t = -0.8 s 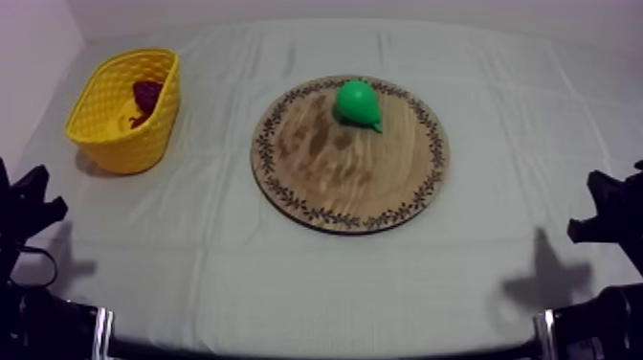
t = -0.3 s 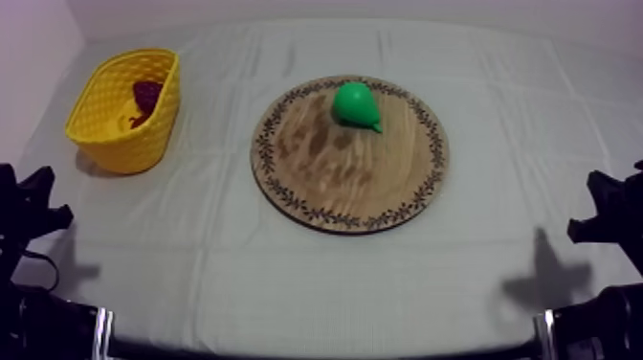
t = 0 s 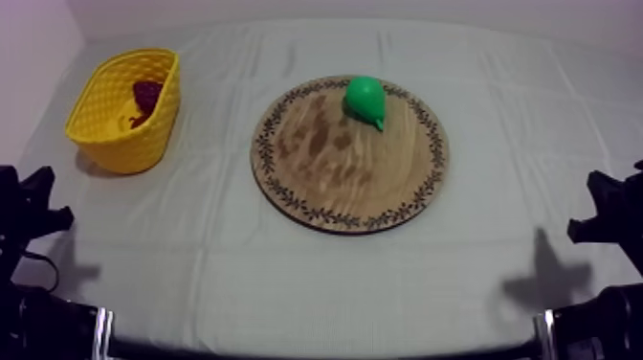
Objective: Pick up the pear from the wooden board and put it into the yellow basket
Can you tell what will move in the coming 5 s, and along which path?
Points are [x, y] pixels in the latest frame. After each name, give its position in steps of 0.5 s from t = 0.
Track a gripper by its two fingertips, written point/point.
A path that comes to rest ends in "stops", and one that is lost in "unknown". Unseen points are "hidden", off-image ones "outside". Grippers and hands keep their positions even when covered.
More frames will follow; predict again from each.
robot's left gripper: [53, 176]/[53, 176] [53, 176]/[53, 176] [53, 176]/[53, 176] [53, 176]/[53, 176] [51, 174]/[51, 174] [34, 138]/[34, 138] [39, 21]/[39, 21] outside outside [324, 51]/[337, 50] [319, 80]/[377, 85]

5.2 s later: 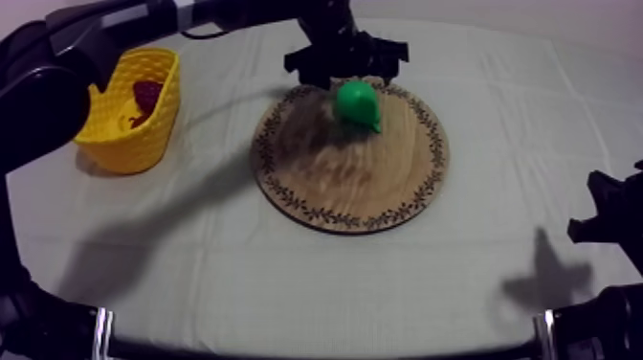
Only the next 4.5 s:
green pear: [358, 105] [359, 105] [363, 105] [302, 68] [242, 31] [193, 51] [146, 84] [119, 106] stops
robot's left gripper: [323, 82]/[382, 85] [330, 95]/[379, 98] [339, 98]/[381, 102] [331, 85]/[371, 89] [242, 33]/[284, 30] [102, 34]/[139, 28] [82, 97]/[118, 96] [76, 83]/[126, 83] [68, 45]/[77, 44] [50, 104]/[50, 104]

